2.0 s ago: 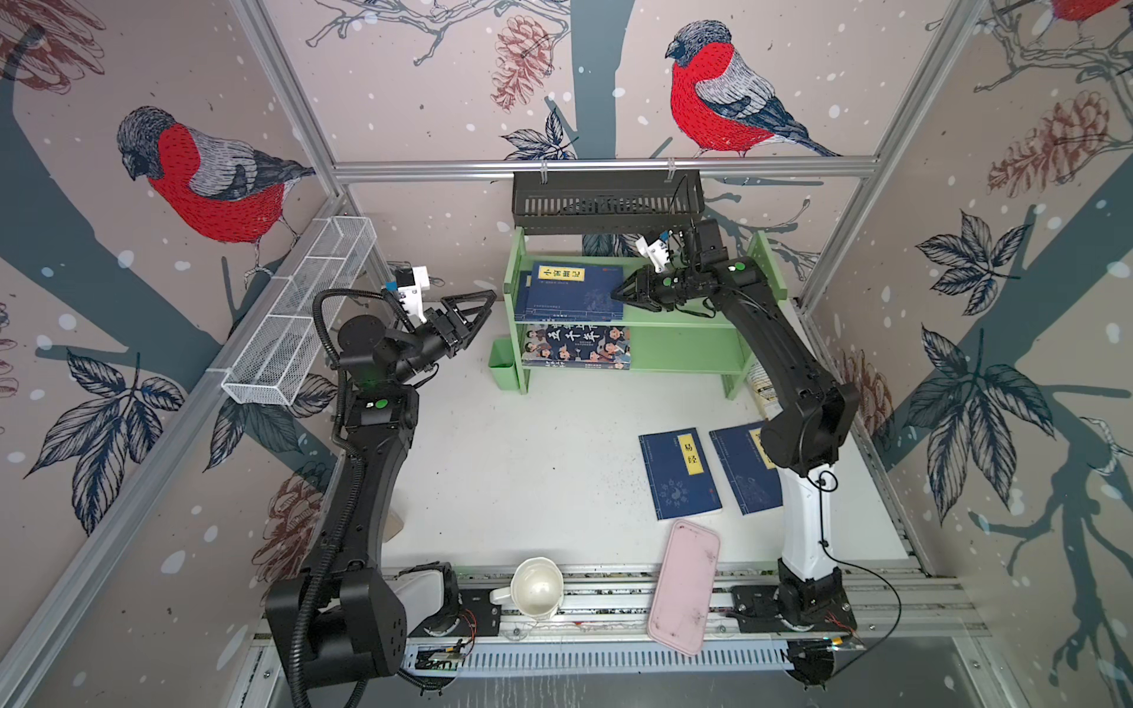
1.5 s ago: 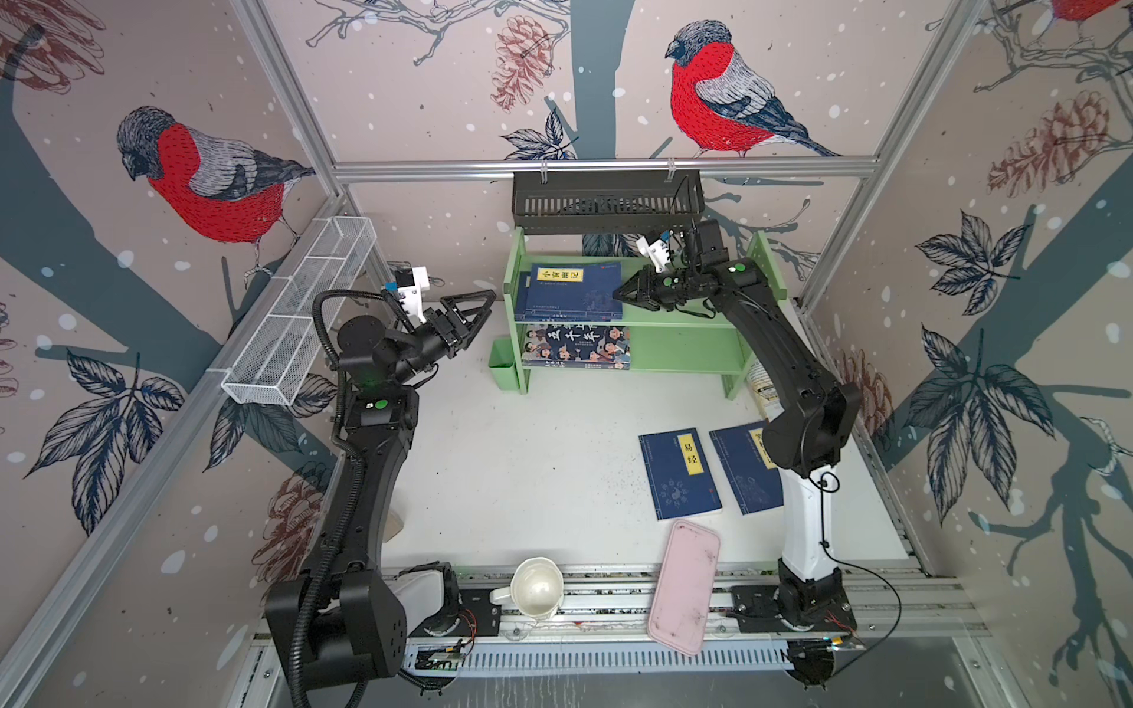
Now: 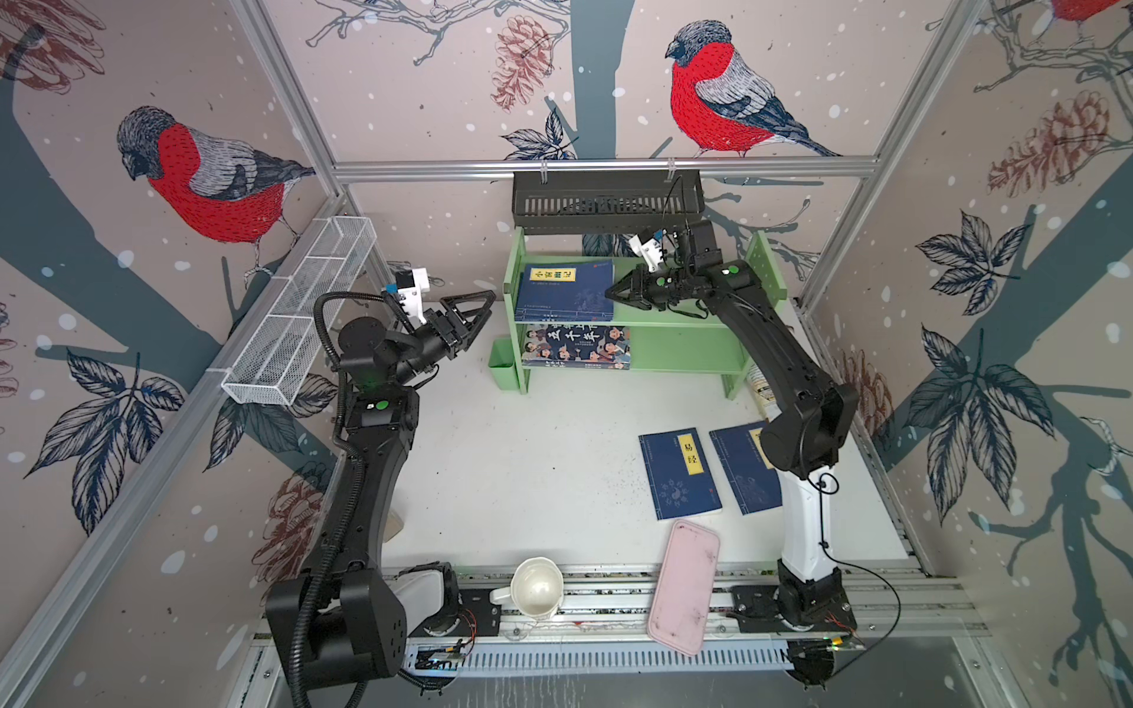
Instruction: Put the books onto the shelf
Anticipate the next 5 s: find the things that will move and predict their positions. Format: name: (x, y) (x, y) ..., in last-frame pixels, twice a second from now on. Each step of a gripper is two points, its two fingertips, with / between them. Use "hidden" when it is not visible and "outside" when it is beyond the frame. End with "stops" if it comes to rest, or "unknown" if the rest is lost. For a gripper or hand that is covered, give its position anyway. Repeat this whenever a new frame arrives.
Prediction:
robot's left gripper: (489, 309)/(492, 294) (489, 309)/(492, 295) (489, 309)/(492, 295) (489, 309)/(492, 294) (488, 307)/(492, 293) (489, 308)/(492, 294) (489, 308)/(492, 294) (489, 308)/(492, 294) (488, 308)/(492, 294) (476, 296)/(495, 293) (487, 328)/(512, 332)
robot's right gripper: (605, 295)/(608, 296) (609, 291)/(611, 292) (605, 294)/(606, 295) (604, 294)/(605, 295) (602, 294)/(604, 295) (604, 295)/(606, 295) (604, 294)/(605, 295) (601, 293)/(603, 294) (601, 287)/(611, 293) (618, 276)/(630, 281) (618, 327)/(631, 325)

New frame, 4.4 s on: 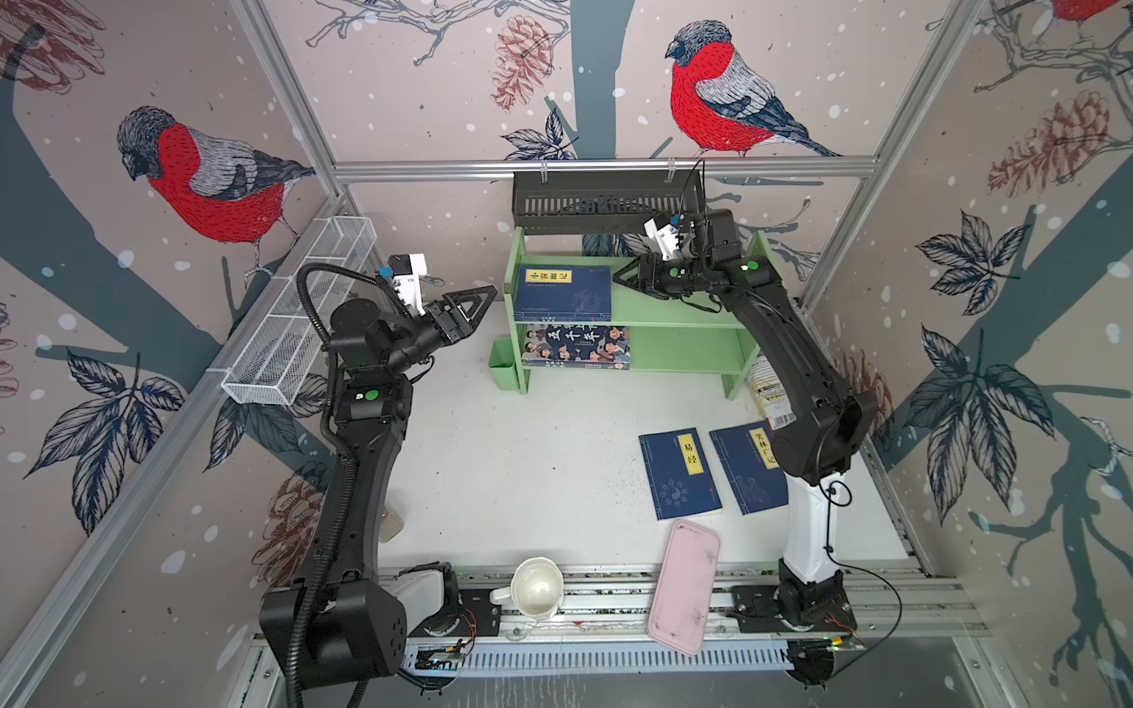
robot's left gripper: (479, 296)/(493, 290) (488, 325)/(514, 330) (485, 323)/(512, 328) (489, 317)/(515, 321) stops
robot's right gripper: (613, 278)/(625, 283) (614, 322)/(628, 321) (623, 314)/(637, 313) (624, 313)/(638, 312) (621, 311)/(636, 311) (609, 317)/(625, 315) (599, 325)/(616, 321) (602, 321)/(620, 317) (601, 318)/(618, 314) (604, 320)/(623, 315) (613, 309)/(634, 310)

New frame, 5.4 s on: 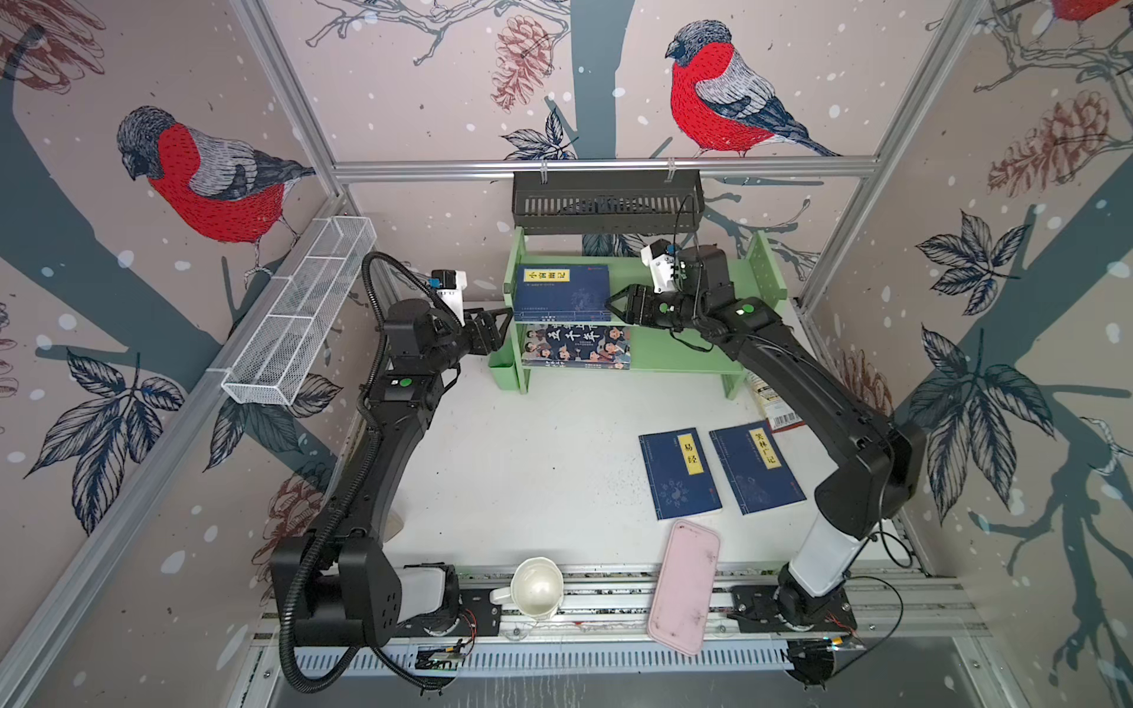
blue book with two-character label: (680, 473) (680, 473) (680, 473) (680, 473) (680, 473) (655, 473) (637, 473) (632, 473) (616, 476) (601, 476) (595, 477)
robot's left gripper: (485, 310)/(512, 311) (509, 343)/(529, 344) (524, 382)/(538, 374) (515, 404)/(529, 391) (518, 418)/(532, 402) (521, 419)/(535, 404) (525, 433)/(540, 417) (536, 442)/(551, 427) (548, 462)/(564, 445) (550, 478)/(570, 462) (553, 480)/(572, 465)
robot's right gripper: (606, 303)/(624, 307) (647, 352)/(667, 353) (670, 413)/(697, 423) (690, 435)/(717, 450) (685, 450)/(708, 461) (662, 443)/(669, 446) (640, 428)/(649, 433) (655, 449)/(677, 457) (639, 466)/(660, 473) (615, 459)/(635, 465) (606, 466)/(626, 471)

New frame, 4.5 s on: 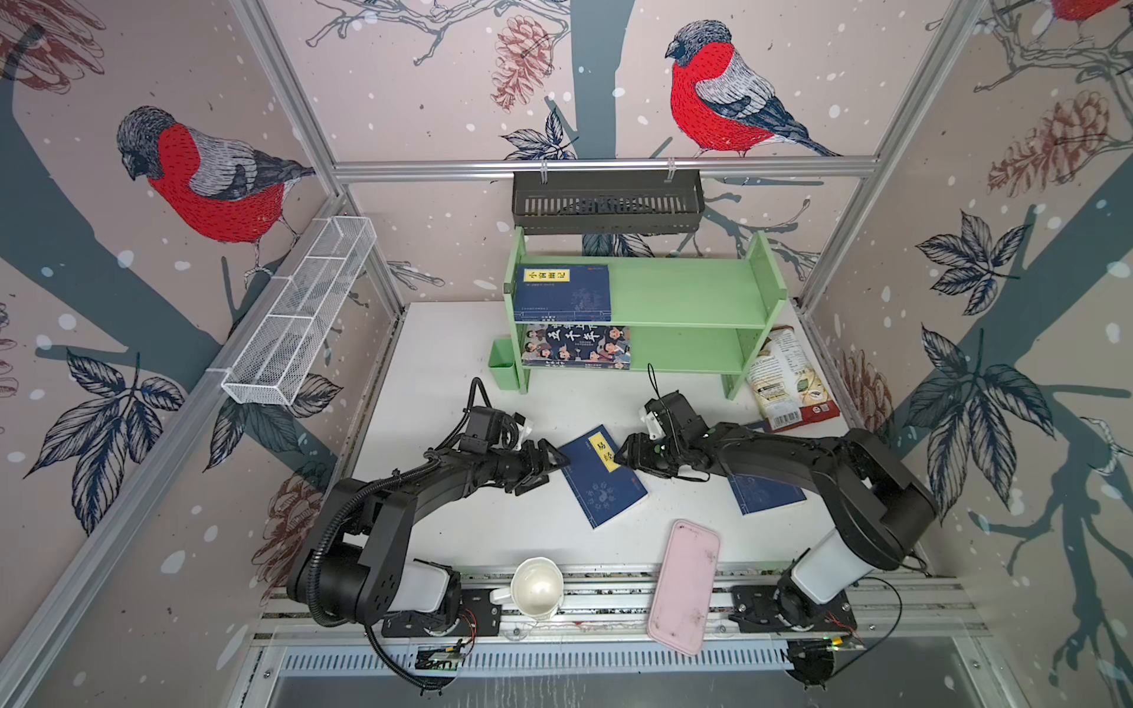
blue book with two-character label: (600, 476) (595, 477) (588, 474) (582, 470) stops
robot's right gripper: (615, 459)/(636, 466) (605, 467)/(625, 472) (597, 474)/(615, 479) (595, 471)/(609, 477) (595, 471)/(606, 475) (598, 476)/(614, 482) (591, 478)/(605, 484) stops

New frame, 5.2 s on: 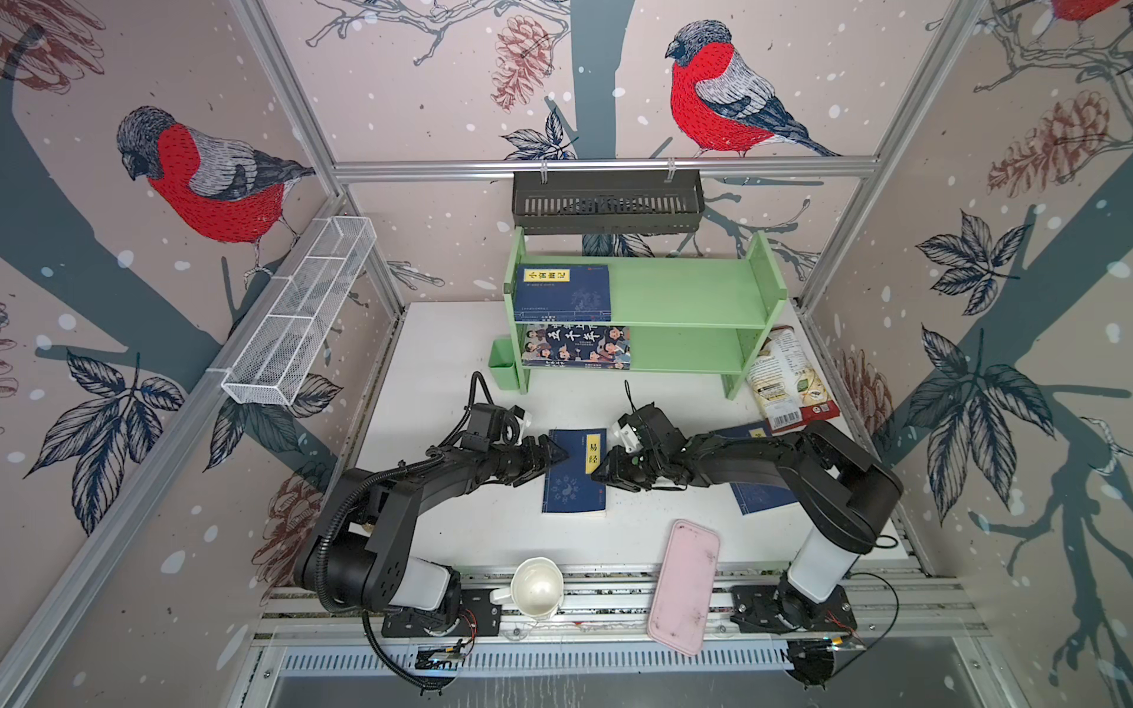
blue book with two-character label: (575, 471) (577, 465) (579, 453) (577, 440) (573, 429) (572, 421) (570, 369) (566, 299) (557, 276) stops
robot's left gripper: (547, 469)/(568, 456) (547, 466)/(568, 454) (528, 431)/(550, 423) (537, 439)/(555, 432) (549, 436)/(555, 431) (552, 426)/(553, 425) (553, 394)/(554, 394) (546, 296)/(547, 296) stops
robot's right gripper: (592, 477)/(602, 481) (596, 475)/(598, 476) (596, 462)/(598, 462) (598, 441)/(599, 441) (593, 434)/(594, 434) (596, 423)/(606, 424) (624, 385)/(639, 387) (637, 353)/(648, 352) (587, 353)/(594, 353) (577, 340)/(582, 342) (576, 322)/(579, 325)

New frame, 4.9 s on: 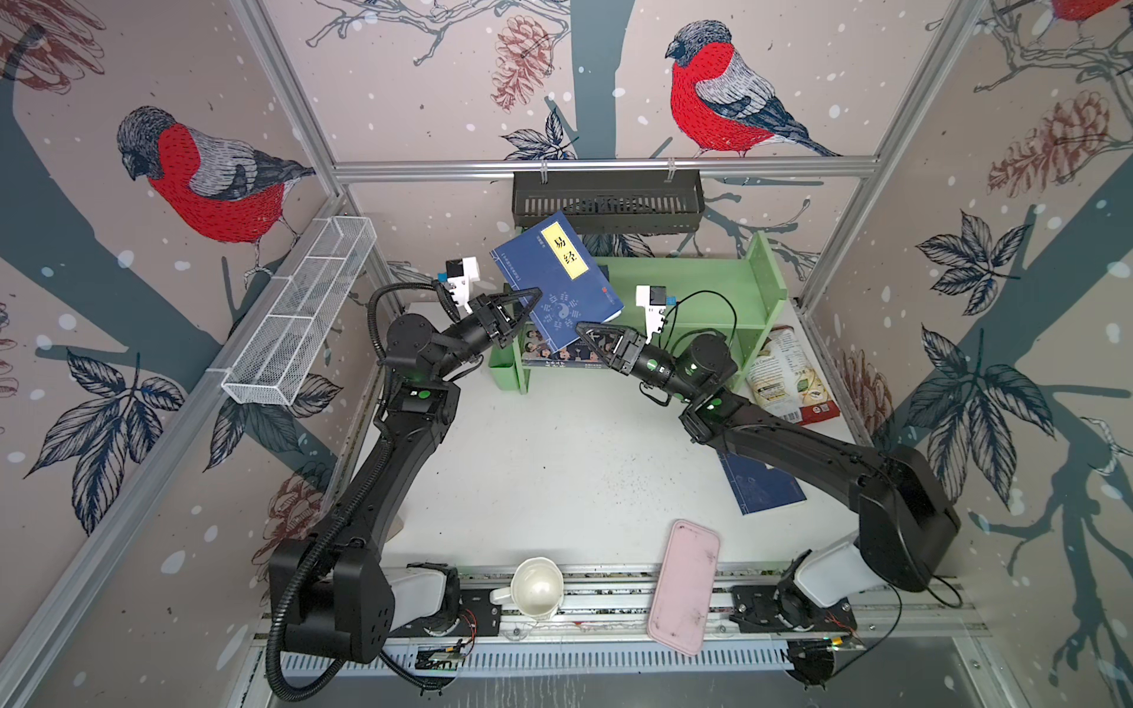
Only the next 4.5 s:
blue book with two-character label: (558, 281) (559, 290) (575, 299) (595, 356) (591, 373) (588, 370) (573, 343) (569, 336) (570, 327) (585, 297)
robot's left gripper: (539, 293)/(539, 292) (542, 302)/(542, 300) (536, 328)/(537, 321) (540, 354)/(540, 351) (560, 369)/(555, 370) (557, 366)/(556, 367) (545, 345)/(544, 344) (542, 340)/(541, 339) (536, 339)/(535, 335) (514, 331)/(514, 326)
robot's right gripper: (578, 326)/(581, 329) (576, 315)/(576, 316) (595, 322)/(596, 322) (621, 370)/(621, 369) (622, 384)/(622, 384) (621, 381)/(621, 376) (614, 369)/(615, 367) (605, 361)/(606, 360) (601, 346)/(601, 346) (628, 305)/(629, 305)

